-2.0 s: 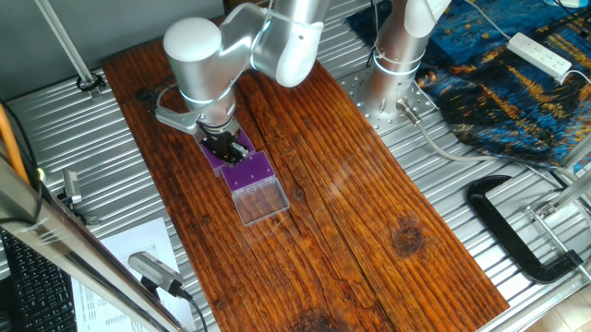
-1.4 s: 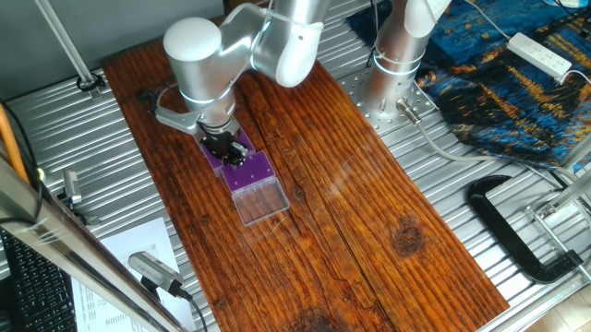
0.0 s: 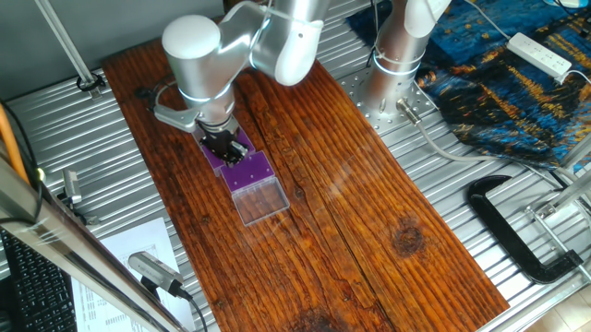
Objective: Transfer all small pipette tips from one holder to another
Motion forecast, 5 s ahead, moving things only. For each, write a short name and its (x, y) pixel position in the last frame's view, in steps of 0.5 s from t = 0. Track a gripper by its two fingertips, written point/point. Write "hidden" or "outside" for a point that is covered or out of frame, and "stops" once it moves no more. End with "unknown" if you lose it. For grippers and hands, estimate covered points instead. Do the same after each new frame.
small clear pipette tip: (232, 166) (230, 163) (225, 156) (224, 148) (224, 140) (224, 132) (223, 130) (225, 131) stops
gripper: (230, 165)/(229, 164) (228, 160)/(227, 160) (224, 152)/(223, 152) (218, 139)/(217, 138) (222, 129)/(221, 129) (224, 131)/(223, 131) (225, 130)/(224, 130) (226, 131)/(225, 131) stops

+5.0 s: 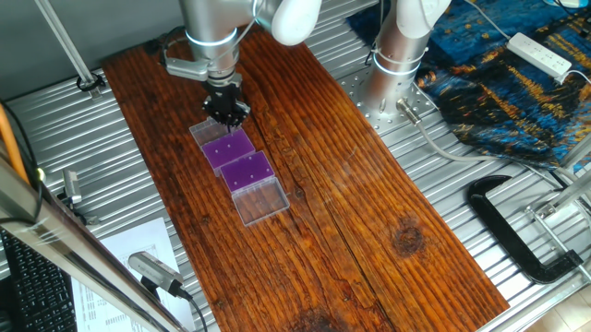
gripper: (230, 131)/(229, 130) (230, 131)/(229, 131) (227, 131)/(226, 130) (227, 129)/(227, 129) (228, 131)/(227, 131) (228, 132)/(228, 132) (228, 132)/(228, 132) (230, 133)/(226, 132) (229, 139)/(222, 137) (234, 153)/(227, 151) (240, 160)/(234, 158)

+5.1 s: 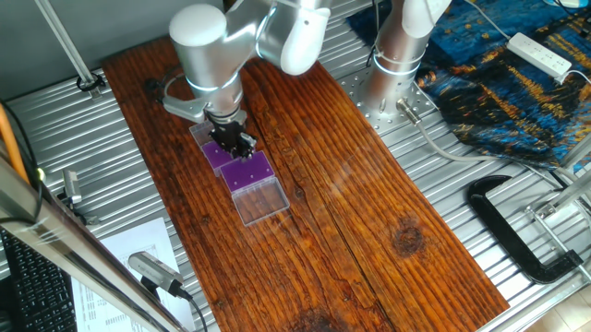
gripper: (242, 159)/(236, 157) (246, 160)/(240, 158) (246, 157)/(246, 157) stops

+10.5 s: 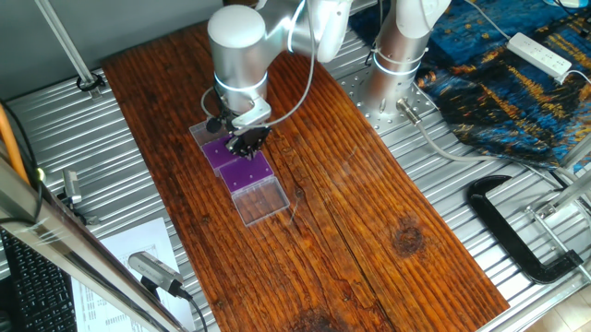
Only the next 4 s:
small clear pipette tip: (251, 158) (251, 153) (242, 146) (228, 139) (219, 134) (215, 133) (214, 134) stops
gripper: (250, 156)/(249, 157) (249, 152)/(248, 153) (239, 145)/(238, 145) (226, 137)/(225, 138) (217, 134)/(216, 133) (215, 134)/(214, 134) (213, 137)/(212, 136) stops

